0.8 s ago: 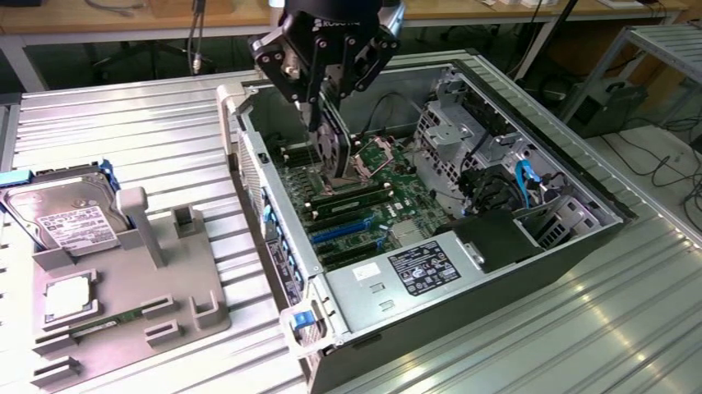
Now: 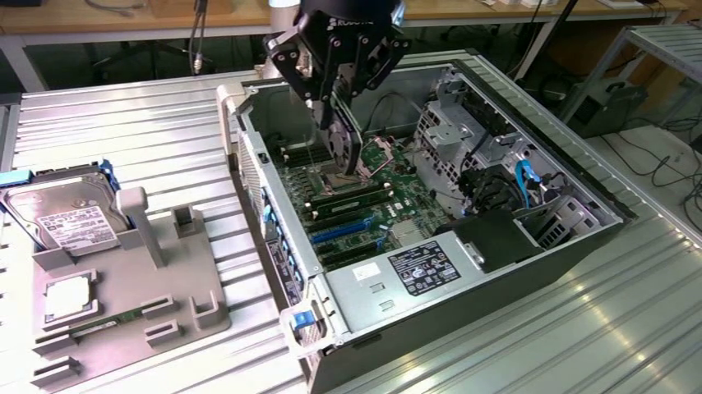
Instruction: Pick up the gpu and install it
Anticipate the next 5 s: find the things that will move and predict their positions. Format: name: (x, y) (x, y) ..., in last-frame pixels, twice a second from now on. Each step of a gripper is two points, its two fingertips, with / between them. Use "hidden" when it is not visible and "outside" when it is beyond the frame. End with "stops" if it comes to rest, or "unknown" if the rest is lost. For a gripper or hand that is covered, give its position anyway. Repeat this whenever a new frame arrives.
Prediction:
graphics card with fan: (333, 125) (345, 123) (357, 121) (368, 119) (379, 116) (386, 114) (390, 112) stops
gripper: (340, 121)/(325, 124) (351, 119)/(336, 122) (361, 117)/(347, 120) (372, 116)/(358, 118) (383, 114)/(370, 116) (393, 112)/(380, 114) (402, 110)/(389, 112) stops

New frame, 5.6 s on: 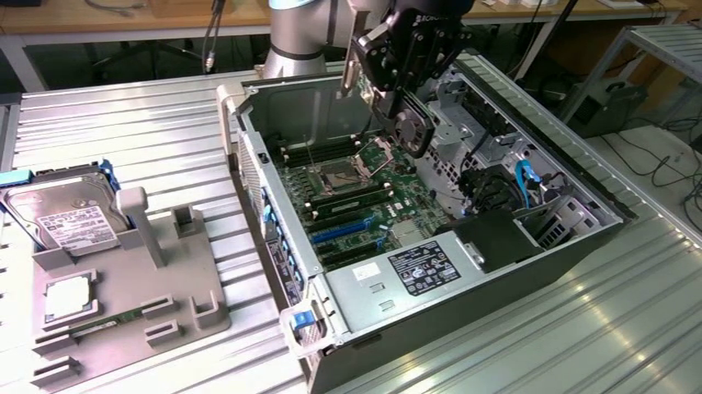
graphics card with fan: (395, 109) (393, 108) (392, 107) (390, 107) (389, 106) (387, 105) (386, 105) (384, 104) stops

